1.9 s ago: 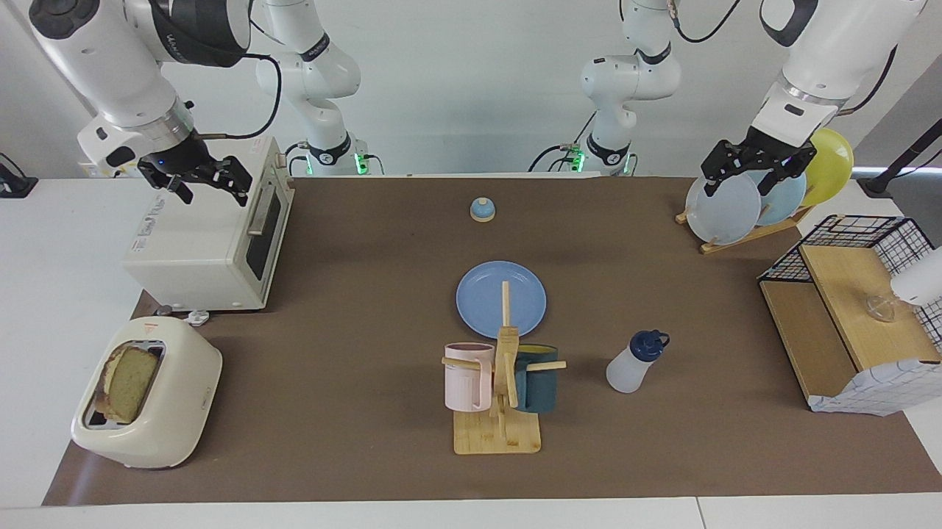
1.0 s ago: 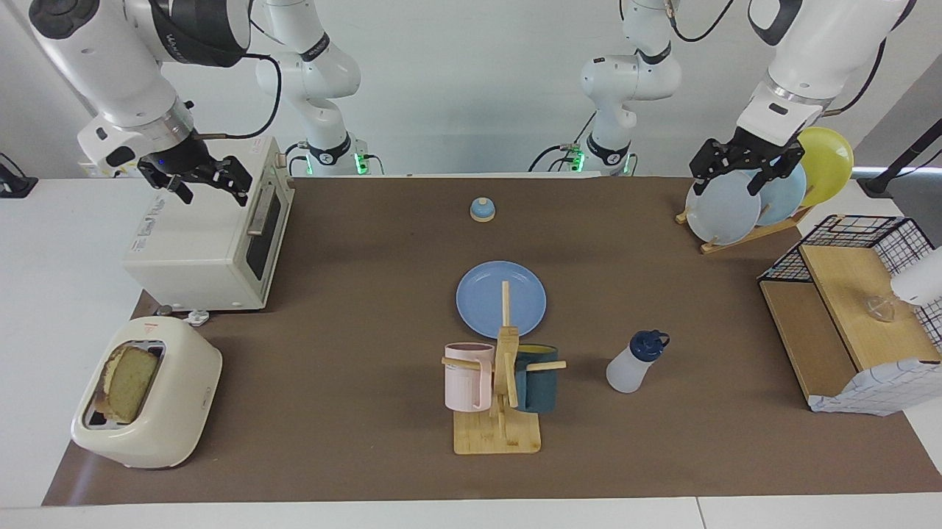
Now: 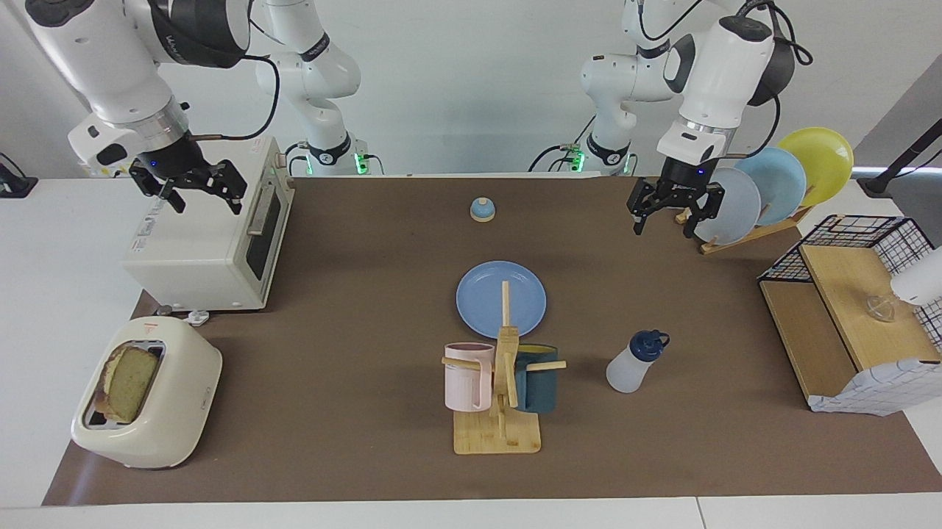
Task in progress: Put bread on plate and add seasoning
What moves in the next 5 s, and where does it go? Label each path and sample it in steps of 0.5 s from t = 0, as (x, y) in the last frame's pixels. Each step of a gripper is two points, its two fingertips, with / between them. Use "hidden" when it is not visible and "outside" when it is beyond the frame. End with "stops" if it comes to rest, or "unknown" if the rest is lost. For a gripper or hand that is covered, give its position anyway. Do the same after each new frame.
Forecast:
slice of bread: (130, 385) (130, 385) (130, 385) (130, 385) (130, 385) (130, 385) (159, 352) (271, 288) (419, 247) (465, 264) (503, 284)
robot's left gripper: (640, 233)/(687, 235) (618, 252)/(661, 255) (604, 281)/(645, 285) (594, 295)/(634, 300) (590, 306)/(629, 310) (587, 312)/(626, 317) (593, 328)/(633, 328) (595, 336)/(636, 335) (606, 345)/(648, 343) (615, 361)/(659, 357) (620, 372)/(664, 369)
robot's right gripper: (183, 211)/(236, 213) (147, 279)/(206, 280) (111, 333)/(170, 336) (95, 347)/(156, 349) (100, 363)/(153, 365) (106, 373)/(114, 373) (116, 344)/(122, 343) (255, 259)/(260, 258) (407, 222)/(412, 221) (502, 233)/(506, 232) (502, 267)/(505, 266)

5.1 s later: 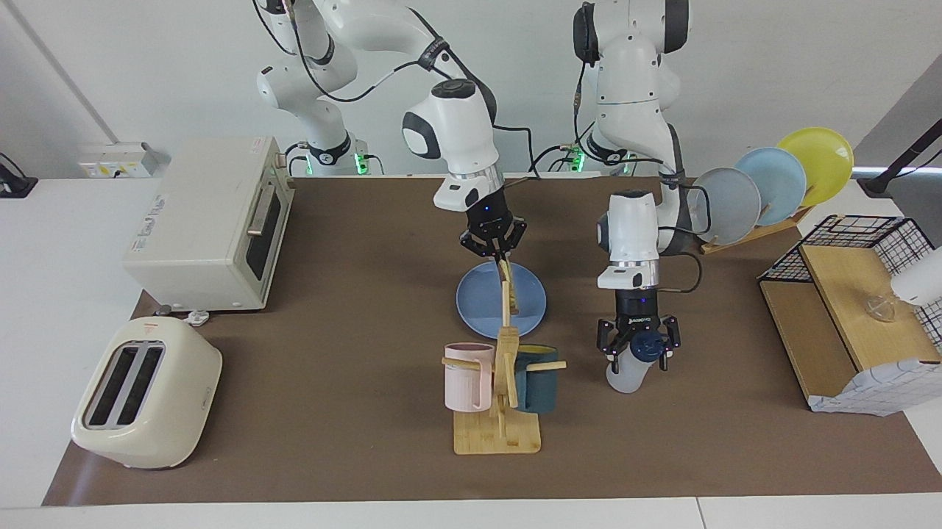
slice of bread: (508, 287) (509, 295) (497, 298) (481, 303) (483, 301) (484, 298) stops
squeeze bottle with blue cap: (634, 361) (636, 364) (635, 366) (633, 367) (642, 371) (647, 374) (656, 369) (657, 364) (659, 348) (674, 334) (688, 296)
robot's left gripper: (618, 373)/(663, 370) (617, 379)/(661, 376) (611, 381)/(654, 380) (619, 386)/(644, 385) (631, 391)/(653, 390) (634, 395)/(656, 394) (641, 388)/(664, 387) (638, 379)/(661, 379) (641, 364)/(664, 364) (652, 349)/(676, 350) (665, 307)/(689, 311)
robot's right gripper: (502, 269)/(505, 268) (500, 280)/(503, 280) (474, 292)/(477, 291) (454, 300)/(457, 300) (459, 293)/(462, 293) (463, 290)/(466, 290) (463, 288)/(467, 288) (466, 282)/(469, 282) (477, 279)/(480, 279) (475, 283)/(478, 283) (469, 284)/(479, 283)

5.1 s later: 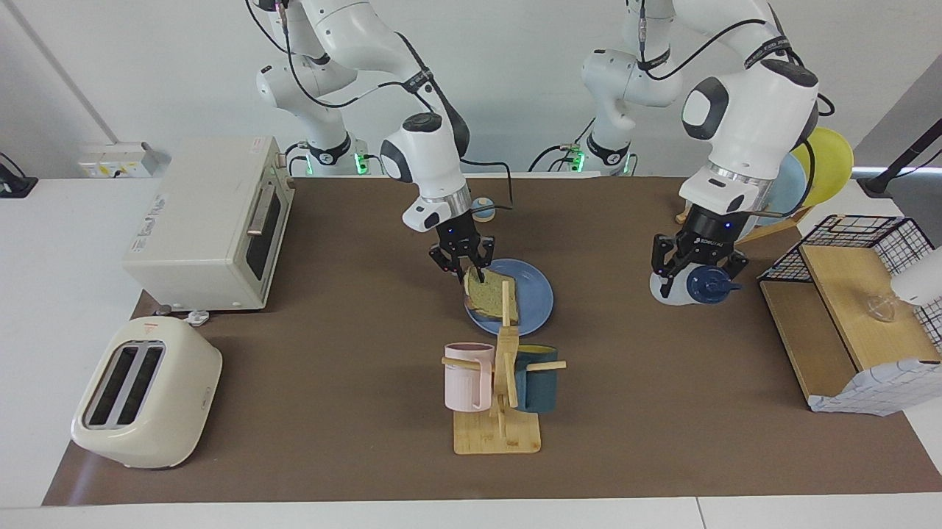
squeeze bottle with blue cap: (692, 285) (698, 256) (692, 221) (670, 206) (640, 192) (621, 187) (615, 190) stops
robot's left gripper: (667, 295)/(692, 300) (675, 264)/(699, 274) (672, 226)/(693, 241) (657, 212)/(672, 229) (635, 195)/(645, 214) (618, 190)/(625, 209) (608, 195)/(615, 212) stops
robot's right gripper: (465, 284)/(483, 282) (462, 279)/(502, 273) (463, 265)/(507, 263) (463, 248)/(510, 246) (497, 220)/(539, 213) (546, 174)/(587, 163) (555, 171)/(591, 161) (563, 167)/(596, 158) (564, 168)/(592, 161) (568, 167)/(590, 161) (574, 165)/(585, 162)

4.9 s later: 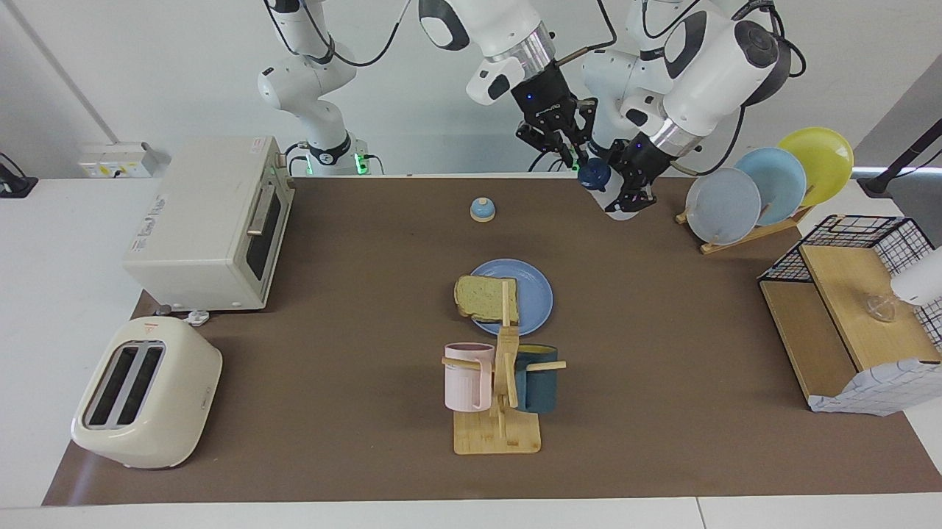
squeeze bottle with blue cap: (609, 188) (609, 188) (609, 188) (609, 188) (609, 188) (609, 190) (608, 197) (612, 210) (622, 228) (633, 242) (648, 249)
robot's left gripper: (602, 193)/(610, 211) (601, 193)/(609, 211) (601, 193)/(609, 211) (601, 193)/(609, 211) (601, 192)/(609, 210) (601, 193)/(609, 211) (599, 200)/(610, 217) (601, 215)/(616, 231) (608, 236)/(627, 249) (617, 253)/(638, 264) (631, 262)/(654, 270)
robot's right gripper: (573, 165)/(586, 162) (575, 165)/(585, 162) (577, 164)/(581, 163) (576, 168)/(579, 167) (574, 177)/(577, 177) (521, 200)/(560, 193) (359, 234)/(411, 234) (304, 206)/(358, 210) (245, 208)/(300, 208) (224, 204)/(279, 205) (222, 202)/(277, 202)

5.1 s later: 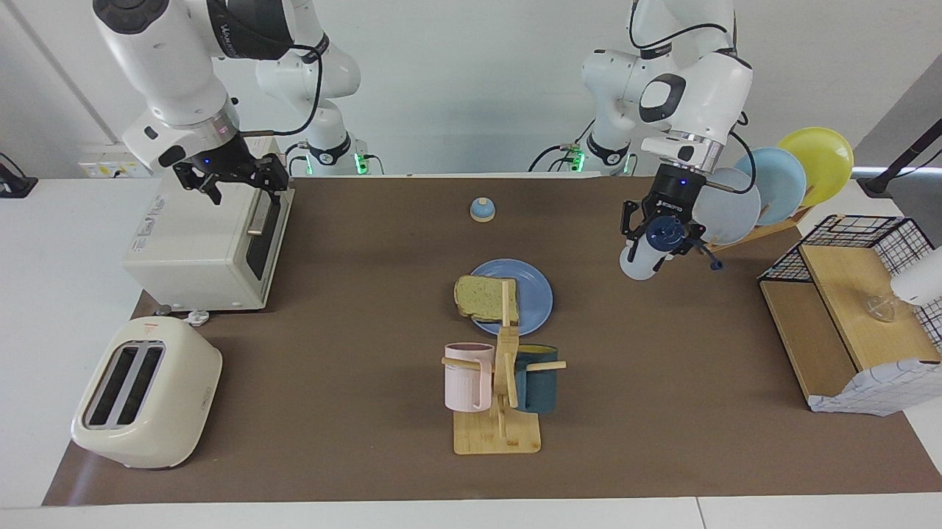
squeeze bottle with blue cap: (651, 250) (656, 254) (641, 271) (629, 282) (632, 293) (634, 313) (626, 326) (622, 331) (620, 332) (620, 331) (627, 329)
robot's left gripper: (633, 263)/(656, 271) (640, 270)/(663, 276) (627, 289)/(650, 292) (617, 300)/(639, 302) (620, 311)/(642, 312) (622, 332)/(644, 332) (618, 342)/(639, 342) (611, 347)/(632, 348) (610, 348)/(630, 349) (597, 342)/(640, 344) (598, 340)/(640, 342)

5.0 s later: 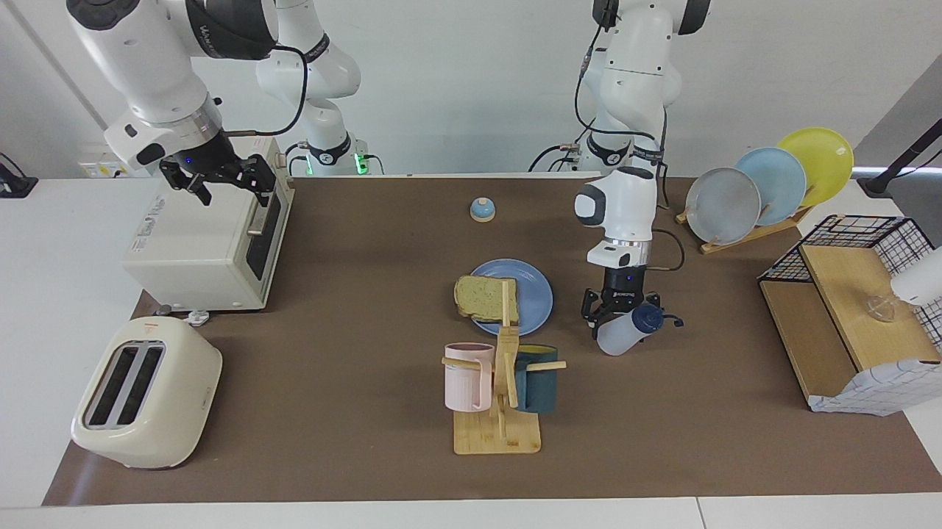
robot's left gripper: (598, 340)/(640, 342) (601, 333)/(643, 335) (600, 333)/(642, 335) (597, 324)/(639, 327) (581, 294)/(622, 299) (560, 268)/(600, 278) (537, 244)/(576, 260) (549, 239)/(586, 258) (599, 228)/(641, 247) (668, 188)/(716, 200) (701, 163)/(750, 169)

